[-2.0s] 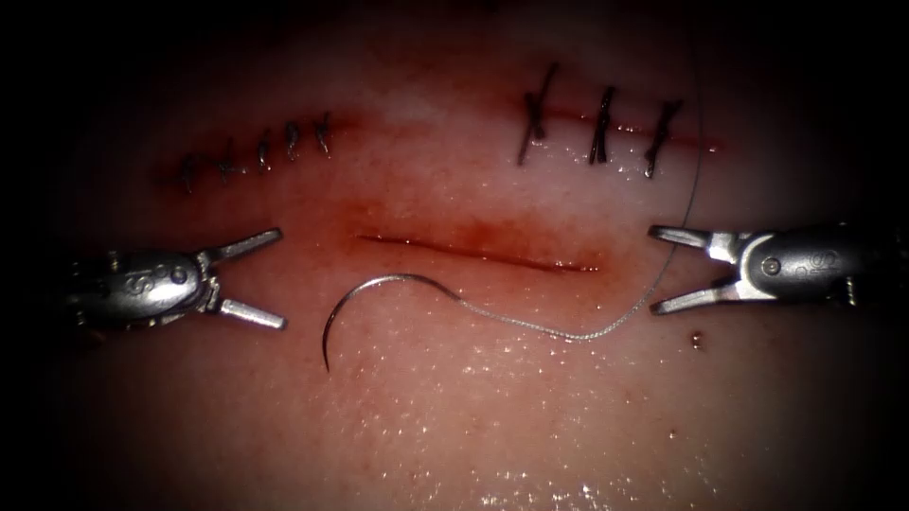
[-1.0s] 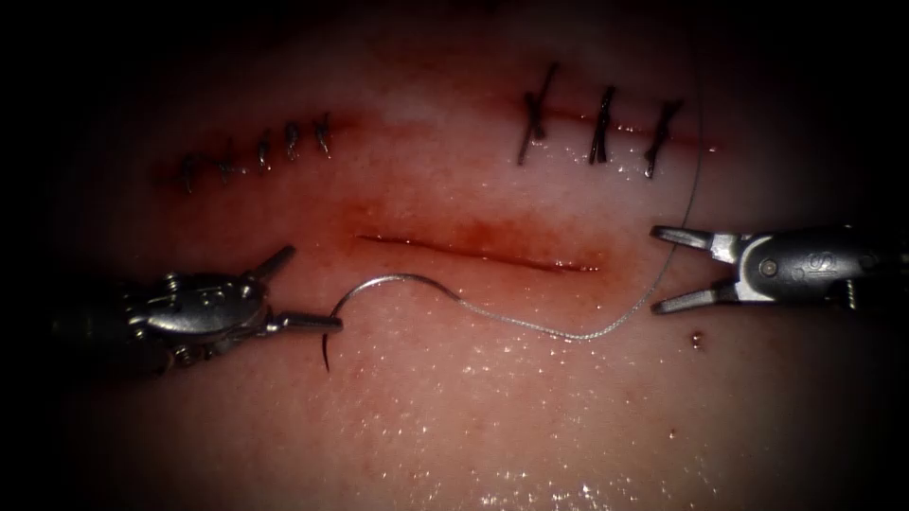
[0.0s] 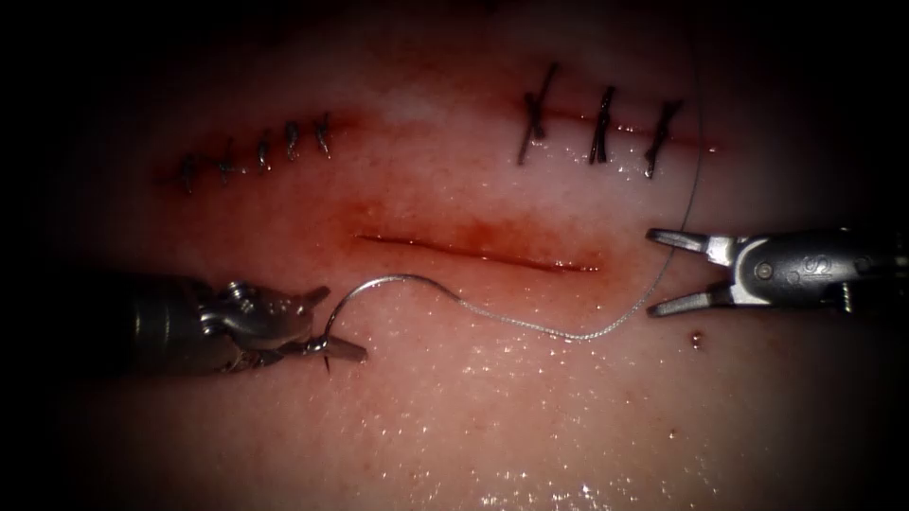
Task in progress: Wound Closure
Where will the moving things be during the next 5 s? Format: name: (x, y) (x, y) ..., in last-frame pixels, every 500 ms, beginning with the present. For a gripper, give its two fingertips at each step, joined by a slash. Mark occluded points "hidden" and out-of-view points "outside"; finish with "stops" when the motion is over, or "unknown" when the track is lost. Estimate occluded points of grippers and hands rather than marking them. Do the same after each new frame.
curved suture needle: (374, 299) (362, 295) (350, 290) (369, 278) (402, 270) (425, 265) (434, 264) (436, 263) (442, 265) (446, 271) (435, 233)
gray suture thread: (636, 258) (639, 244) (642, 230) (609, 197) (550, 118) (535, 98) (533, 96) (525, 94) (537, 97) (513, 145) (468, 147)
left gripper: (328, 291)/(366, 356) (330, 293)/(353, 332) (332, 295)/(339, 309) (358, 291)/(362, 298) (398, 274)/(402, 284) (423, 268)/(427, 278) (432, 266)/(435, 277) (436, 264)/(439, 275) (442, 267)/(446, 278) (388, 231)/(432, 292) (382, 240)/(420, 296)
right gripper: (648, 234)/(648, 312) (623, 248)/(622, 334) (597, 261)/(596, 355) (538, 292)/(540, 382) (531, 249)/(512, 329) (515, 197)/(487, 272) (470, 174)/(437, 244) (450, 169)/(413, 234) (443, 190)/(432, 210) (436, 206)/(429, 230) (420, 171)/(415, 194)

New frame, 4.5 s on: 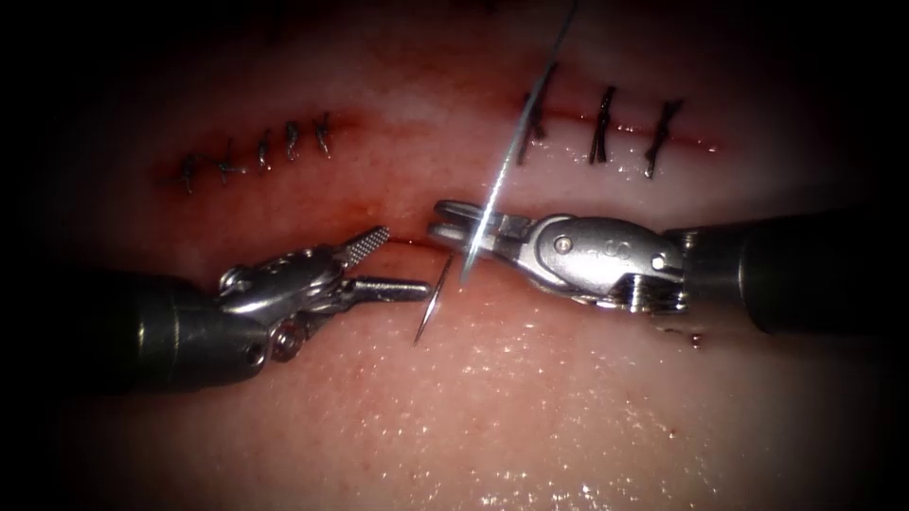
curved suture needle: (446, 271) (435, 233) (423, 194) (412, 156) (405, 154) (398, 152) (396, 150) (390, 159) (388, 179) (386, 207) (385, 217)
gray suture thread: (513, 145) (468, 147) (423, 150) (378, 152) (367, 156) (358, 160) (356, 162) (352, 172) (361, 192) (369, 197) (366, 203)
left gripper: (388, 231)/(432, 292) (382, 240)/(420, 296) (376, 248)/(408, 300) (371, 257)/(396, 304) (381, 275)/(404, 321) (388, 286)/(411, 332) (389, 287)/(411, 334) (388, 287)/(409, 334) (385, 287)/(405, 335) (382, 282)/(402, 329) (384, 268)/(405, 315)
right gripper: (436, 206)/(429, 230) (420, 171)/(415, 194) (405, 137)/(402, 158) (389, 102)/(388, 122) (381, 102)/(380, 121) (374, 101)/(373, 120) (372, 100)/(370, 119) (365, 114)/(363, 132) (361, 141)/(359, 158) (358, 168)/(358, 186) (357, 176)/(357, 194)

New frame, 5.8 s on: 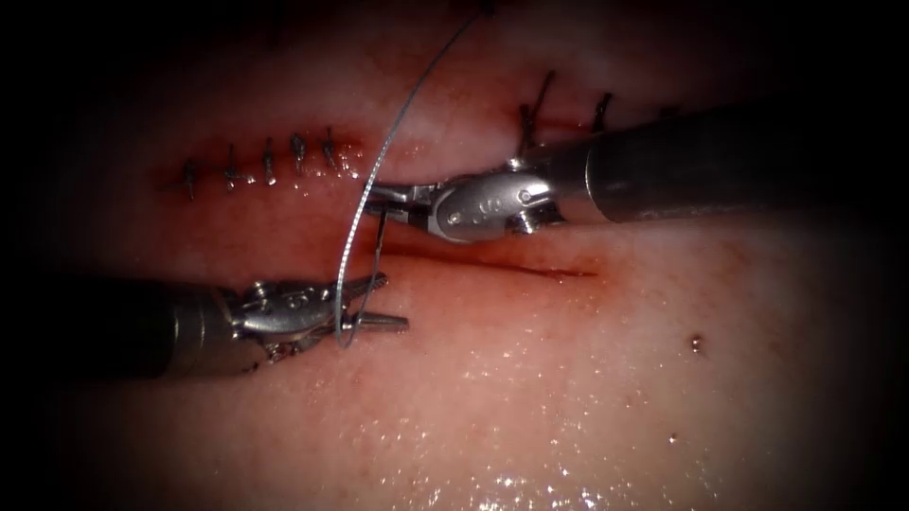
curved suture needle: (388, 230) (386, 236) (392, 230) (398, 210) (405, 190) (407, 185) (408, 183) (405, 182) (398, 199) (388, 225) (389, 230)
gray suture thread: (369, 203) (359, 202) (354, 194) (331, 153) (308, 111) (305, 102) (302, 98) (348, 54) (351, 55) (295, 113) (294, 121)
left gripper: (386, 280)/(408, 324) (388, 281)/(411, 325) (399, 290)/(419, 331) (406, 292)/(424, 335) (413, 293)/(428, 338) (416, 294)/(430, 340) (416, 295)/(430, 342) (413, 298)/(428, 345) (405, 305)/(415, 353) (379, 316)/(386, 368) (376, 320)/(382, 372)
right gripper: (365, 187)/(364, 207) (364, 194)/(361, 214) (372, 192)/(369, 212) (379, 168)/(375, 186) (386, 145)/(381, 161) (390, 137)/(384, 153) (387, 134)/(383, 148) (386, 135)/(379, 148) (379, 155)/(372, 166) (367, 175)/(360, 193) (385, 147)/(374, 194)

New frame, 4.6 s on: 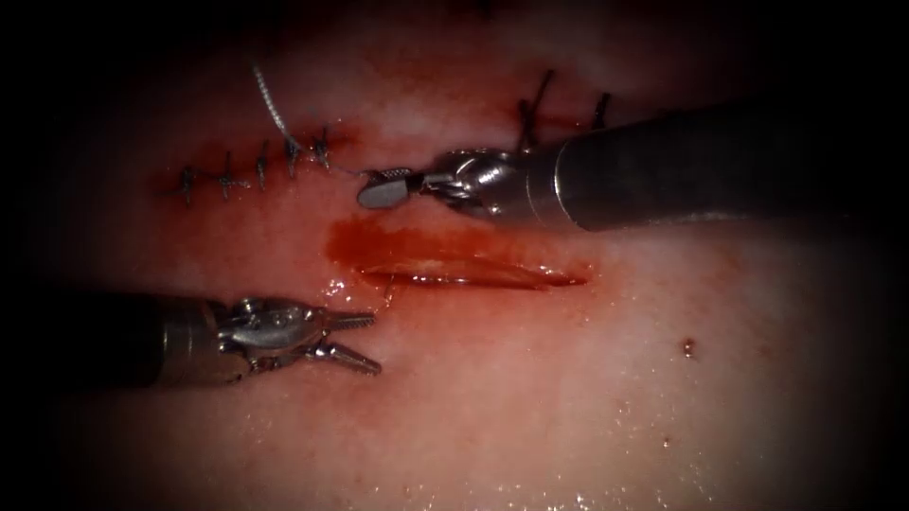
curved suture needle: (386, 230) (389, 230) (389, 220) (390, 228) (391, 236) (394, 238) (395, 235) (396, 231) (396, 230) (398, 232) (396, 255)
gray suture thread: (284, 125) (297, 121) (310, 67) (329, 69) (348, 72) (365, 74) (373, 74) (380, 74) (385, 74) (383, 73) (377, 88)
left gripper: (374, 318)/(381, 370) (376, 321)/(382, 372) (379, 321)/(385, 372) (376, 319)/(380, 369) (373, 316)/(375, 365) (378, 315)/(379, 350) (382, 293)/(385, 327) (385, 270)/(391, 304) (394, 259)/(402, 294) (404, 262)/(409, 287) (402, 282)/(402, 298)
right gripper: (365, 179)/(358, 199) (391, 139)/(378, 193) (369, 150)/(364, 168) (388, 154)/(381, 177) (407, 157)/(399, 187) (436, 151)/(426, 185) (434, 154)/(424, 188) (432, 156)/(423, 192) (429, 160)/(421, 194) (431, 164)/(422, 198) (430, 167)/(422, 204)

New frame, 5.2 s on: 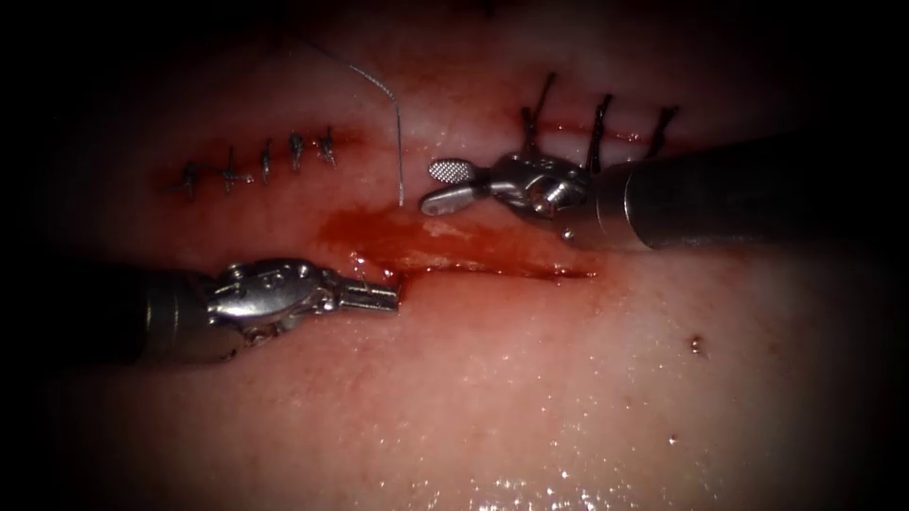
curved suture needle: (393, 270) (384, 320) (370, 305) (356, 219) (363, 162) (404, 181) (414, 186) (417, 189) (421, 192) (424, 194) (433, 198)
gray suture thread: (375, 98) (368, 115) (367, 137) (381, 138) (388, 128) stops
left gripper: (398, 294)/(396, 308) (383, 339)/(379, 355) (368, 332)/(366, 350) (359, 259)/(359, 279) (371, 213)/(375, 234) (418, 237)/(422, 257) (429, 244)/(434, 264) (432, 248)/(437, 268) (435, 250)/(441, 270) (439, 252)/(444, 272) (422, 236)/(442, 293)
right gripper: (428, 169)/(420, 207) (424, 178)/(419, 211) (433, 182)/(430, 216) (443, 175)/(439, 209) (444, 161)/(437, 192) (439, 142)/(429, 172) (433, 146)/(424, 174) (428, 156)/(420, 181) (420, 163)/(412, 185) (411, 166)/(403, 184) (414, 170)/(407, 187)

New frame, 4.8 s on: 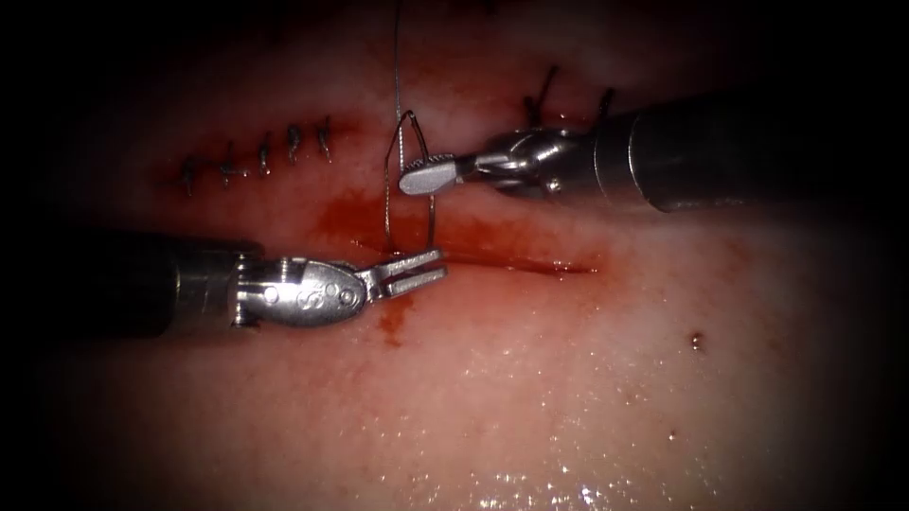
curved suture needle: (426, 194) (443, 204) (438, 212) (433, 219) (429, 216) (408, 214) (400, 214) (392, 225) (390, 238) stops
gray suture thread: (395, 128) (396, 132) (393, 137) (391, 142) stops
left gripper: (440, 253)/(446, 273) (393, 212)/(436, 324) (394, 239)/(417, 300) (395, 267)/(398, 277) (392, 248)/(392, 258) (395, 247)/(393, 255) (399, 257)/(397, 264) (391, 262)/(388, 269) (378, 265)/(375, 272) (342, 274)/(341, 284) (376, 317)/(376, 329)
right gripper: (408, 168)/(399, 185) (425, 175)/(418, 190) (418, 172)/(414, 190) (412, 170)/(411, 190) (405, 162)/(403, 182) (384, 159)/(382, 180) (375, 162)/(373, 183) (367, 178)/(365, 197) (363, 198)/(362, 217) stops

